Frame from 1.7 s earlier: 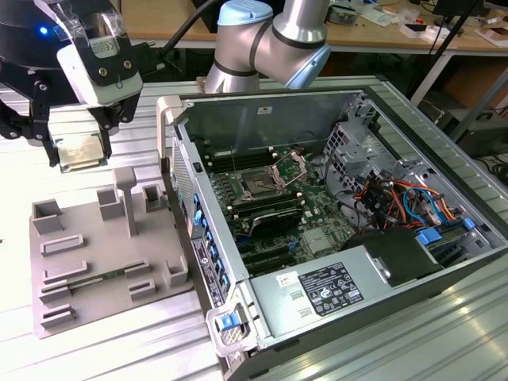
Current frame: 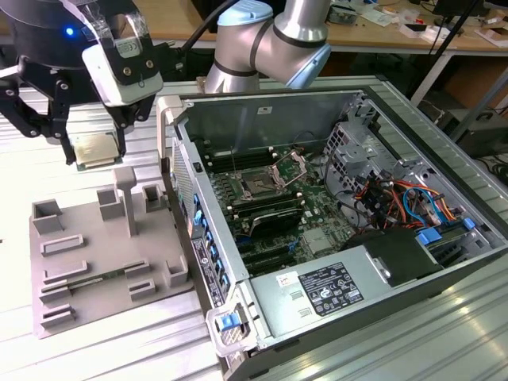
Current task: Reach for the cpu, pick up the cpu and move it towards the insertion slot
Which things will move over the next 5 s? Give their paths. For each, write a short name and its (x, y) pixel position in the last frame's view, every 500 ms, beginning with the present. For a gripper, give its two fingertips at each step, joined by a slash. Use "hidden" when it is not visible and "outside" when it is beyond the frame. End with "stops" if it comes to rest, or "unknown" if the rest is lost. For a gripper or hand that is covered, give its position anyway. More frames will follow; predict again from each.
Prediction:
silver square CPU: (96, 152) (101, 151) (106, 150) (111, 150) (115, 149) (120, 149) (125, 148) (129, 148) (133, 147) (137, 147) (142, 146)
gripper: (118, 147)/(74, 155) (122, 147)/(79, 154) (127, 146)/(84, 154) (130, 146)/(88, 154) (136, 145)/(95, 153) (140, 145)/(99, 152) (145, 144)/(105, 152) (149, 144)/(109, 151) (153, 144)/(113, 151) (157, 143)/(117, 150) (161, 143)/(122, 150)

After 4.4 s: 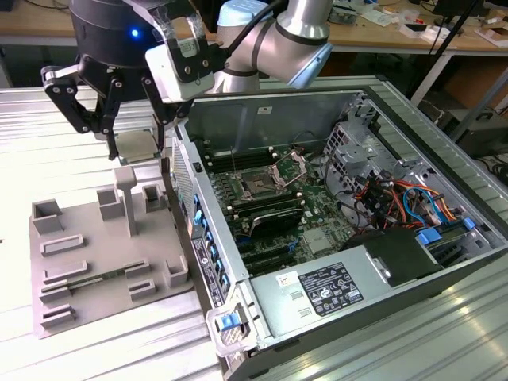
silver square CPU: (136, 147) (141, 146) (149, 146) (160, 144) (163, 144) (166, 144) (169, 143) (172, 143) (175, 142) (178, 142) (181, 142)
gripper: (156, 143)/(116, 151) (160, 143)/(121, 150) (164, 143)/(125, 150) (177, 141)/(140, 148) (180, 141)/(143, 148) (183, 141)/(146, 147) (186, 140)/(149, 147) (189, 140)/(152, 147) (191, 140)/(155, 146) (194, 140)/(158, 146) (197, 139)/(162, 146)

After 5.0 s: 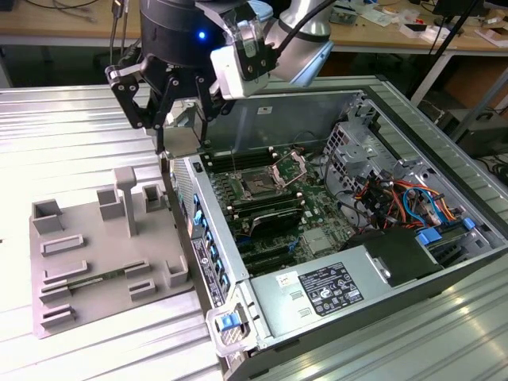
silver square CPU: (181, 142) (184, 142) (188, 141) (190, 141) (194, 140) (197, 140) (200, 139) (203, 139) (207, 139) (210, 139) (214, 138)
gripper: (197, 139)/(162, 146) (200, 139)/(165, 145) (203, 139)/(168, 145) (206, 138)/(171, 145) (208, 138)/(174, 145) (212, 138)/(177, 144) (215, 138)/(181, 144) (218, 137)/(184, 143) (221, 137)/(188, 143) (224, 137)/(191, 143) (228, 136)/(195, 142)

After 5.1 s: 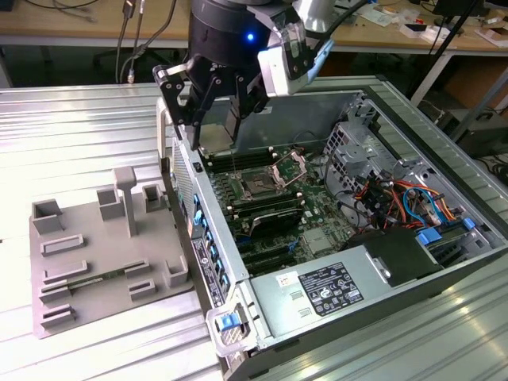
silver square CPU: (214, 138) (218, 138) (221, 137) (224, 137) (227, 137) (230, 136) (235, 136) (238, 136) (240, 136) (243, 135) (246, 135)
gripper: (228, 136)/(196, 142) (232, 136)/(199, 142) (235, 136)/(203, 142) (237, 135)/(206, 141) (240, 135)/(209, 141) (244, 135)/(213, 141) (247, 135)/(217, 141) (250, 134)/(220, 140) (253, 134)/(222, 140) (256, 134)/(226, 140) (258, 134)/(228, 139)

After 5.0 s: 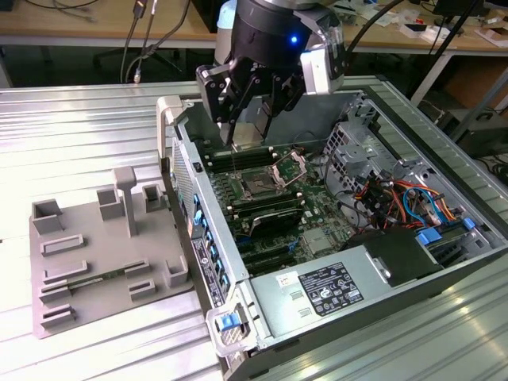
silver square CPU: (246, 135) (249, 135) (251, 135) (255, 134) (258, 134) (261, 133) (265, 133) (268, 133) (272, 132) (275, 132) (278, 132)
gripper: (258, 134)/(228, 139) (260, 134)/(231, 139) (263, 133)/(234, 139) (266, 133)/(237, 139) (269, 133)/(241, 138) (272, 133)/(244, 138) (275, 132)/(247, 138) (278, 132)/(251, 137) (281, 132)/(254, 137) (285, 131)/(258, 137) (288, 131)/(261, 136)

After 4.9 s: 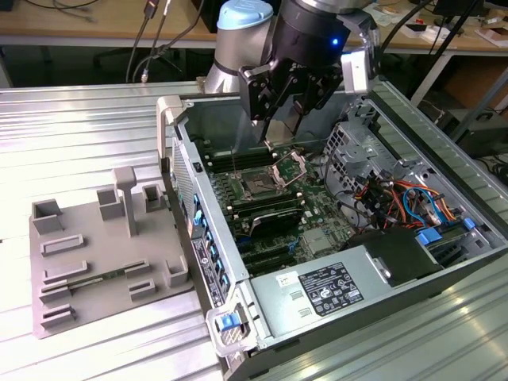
silver square CPU: (278, 132) (280, 132) (283, 132) (285, 131) (287, 131) (289, 131) (292, 131) (294, 131) (296, 131) (299, 131) (301, 130)
gripper: (287, 131)/(260, 137) (289, 131)/(263, 136) (292, 131)/(265, 136) (294, 131)/(267, 136) (296, 130)/(269, 136) (298, 130)/(272, 135) (300, 130)/(274, 135) (302, 130)/(277, 135) (305, 130)/(280, 135) (307, 129)/(281, 135) (309, 129)/(284, 134)

